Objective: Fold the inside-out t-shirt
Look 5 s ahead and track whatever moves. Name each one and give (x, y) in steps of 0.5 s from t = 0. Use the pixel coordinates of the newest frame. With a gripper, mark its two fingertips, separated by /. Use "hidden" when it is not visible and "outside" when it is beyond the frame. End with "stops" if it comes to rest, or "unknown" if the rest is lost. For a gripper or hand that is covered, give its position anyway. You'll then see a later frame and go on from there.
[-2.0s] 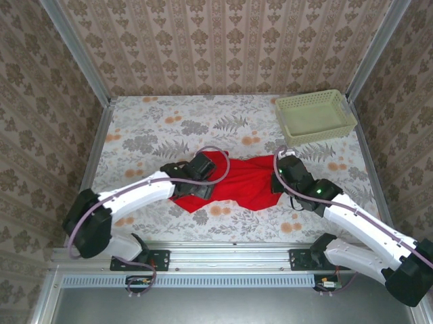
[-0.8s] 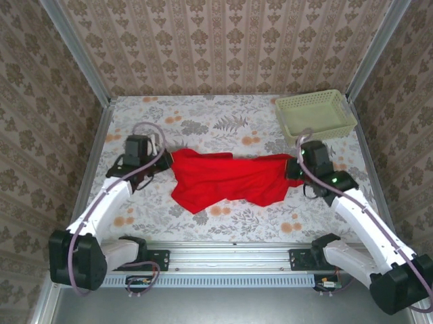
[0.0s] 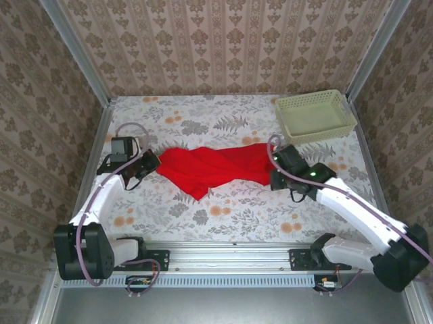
red t-shirt: (216, 167) (222, 158) (220, 164) (223, 185) stops
robot's left gripper: (157, 161)/(158, 161) (138, 125)/(139, 125) (137, 122)/(137, 122) (147, 158)/(147, 158) stops
robot's right gripper: (276, 176)/(277, 176) (306, 134)/(307, 134) (280, 131)/(281, 131) (228, 158)/(229, 158) (242, 157)/(254, 152) (246, 178)/(257, 174) (245, 180)/(257, 176) (245, 182)/(257, 178) (250, 180)/(255, 178) (253, 184)/(262, 180) (252, 184)/(263, 178)

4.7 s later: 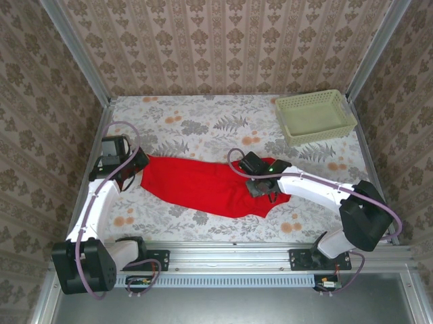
red t-shirt: (223, 185) (222, 185) (222, 185) (222, 176) (228, 150) (226, 160) (220, 154) (218, 148) (218, 145) (219, 148) (223, 163)
robot's left gripper: (144, 158)/(144, 158) (144, 158)/(144, 158) (144, 158)/(144, 158) (142, 153)/(142, 153) (119, 115)/(119, 115) (110, 114)/(110, 114) (146, 119)/(146, 118) (95, 22)/(95, 22) (137, 105)/(137, 105) (163, 183)/(163, 183) (153, 203)/(162, 197)
robot's right gripper: (254, 188)/(264, 184) (253, 181)/(261, 176) (253, 174)/(255, 173) (262, 153)/(263, 152) (315, 91)/(316, 91) (340, 89)/(341, 89) (285, 87)/(286, 87) (310, 6)/(311, 6) (274, 94)/(274, 94) (302, 175)/(302, 176) (314, 190)/(316, 191)

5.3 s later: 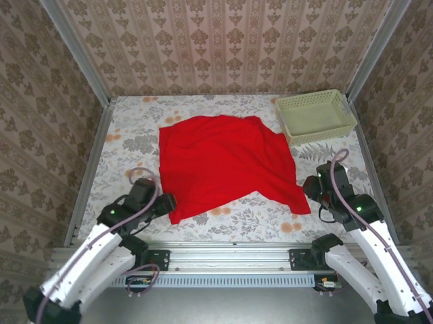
robot's left gripper: (156, 207)/(171, 201) (166, 208)/(185, 209) (159, 219)/(170, 218) (155, 216)/(156, 216) (179, 197)/(179, 197) (180, 213)/(180, 213) (158, 221)/(160, 221) (158, 216)/(171, 213) (173, 199)/(185, 194) (156, 196)/(170, 189) (145, 133)/(162, 125)
robot's right gripper: (309, 183)/(318, 187) (262, 184)/(277, 185) (277, 190)/(291, 197) (285, 187)/(299, 195) (272, 179)/(287, 184) (268, 188)/(281, 192) (271, 183)/(284, 188) (278, 179)/(292, 184) (267, 179)/(281, 183) (266, 204)/(281, 208) (261, 153)/(276, 158)

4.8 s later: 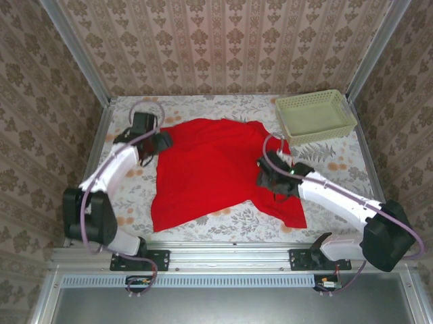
red t-shirt: (222, 171) (222, 171) (222, 172) (222, 180) (222, 181) (223, 184) (223, 185) (223, 185) (224, 183) (226, 186) (228, 200)
robot's left gripper: (150, 151)/(167, 143) (147, 132)/(163, 125) (158, 131)/(167, 128) (165, 128)/(180, 126) (169, 131)/(181, 131) (173, 133)/(173, 133) (168, 125)/(168, 125) (169, 134)/(169, 134) (159, 136)/(160, 136) (155, 139)/(155, 139) (150, 202)/(162, 194)
robot's right gripper: (263, 180)/(279, 184) (252, 138)/(266, 140) (254, 150)/(266, 152) (258, 173)/(271, 175) (261, 176)/(273, 178) (262, 180)/(274, 183) (260, 135)/(272, 138) (258, 147)/(269, 148) (267, 146)/(268, 146) (284, 134)/(285, 135) (296, 199)/(307, 203)

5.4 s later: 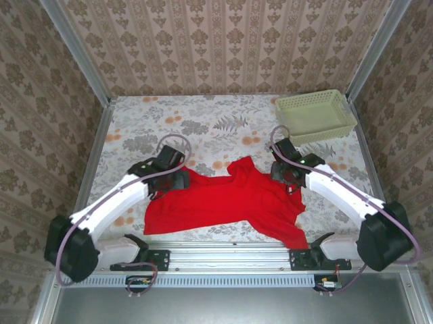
robot's left gripper: (166, 182)/(183, 180) (165, 189)/(177, 190) (137, 188)/(144, 186) (167, 186)/(175, 187) (158, 188)/(167, 188) (156, 185)/(159, 185) (160, 183)/(160, 183) (163, 180)/(163, 180) (169, 175)/(170, 174) (151, 191)/(161, 188) (165, 181)/(179, 182)
robot's right gripper: (277, 173)/(288, 175) (256, 181)/(267, 182) (265, 183)/(274, 185) (271, 182)/(280, 184) (273, 184)/(283, 186) (276, 184)/(286, 187) (267, 161)/(277, 163) (252, 158)/(260, 159) (271, 151)/(271, 151) (299, 155)/(299, 156) (298, 160)/(299, 160)

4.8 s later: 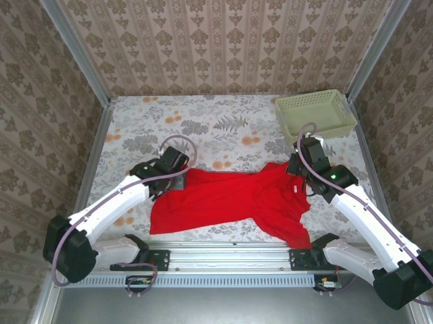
red t-shirt: (235, 201) (235, 201) (235, 201) (235, 201) (235, 202) (235, 202) (235, 200) (235, 198) (232, 191) (229, 184) (227, 178)
robot's left gripper: (165, 179)/(179, 179) (164, 184)/(179, 186) (157, 183)/(165, 184) (154, 183)/(164, 183) (174, 179)/(177, 180) (172, 183)/(178, 184) (165, 188)/(168, 188) (161, 175)/(161, 175) (139, 144)/(139, 144) (138, 130)/(139, 130) (123, 118)/(124, 118)
robot's right gripper: (298, 159)/(298, 160) (300, 161)/(300, 161) (303, 162)/(304, 163) (302, 164)/(303, 165) (301, 165)/(302, 165) (302, 165)/(302, 165) (302, 165)/(303, 165) (310, 158)/(311, 158) (307, 140)/(308, 140) (307, 126)/(307, 127) (308, 95)/(308, 95)

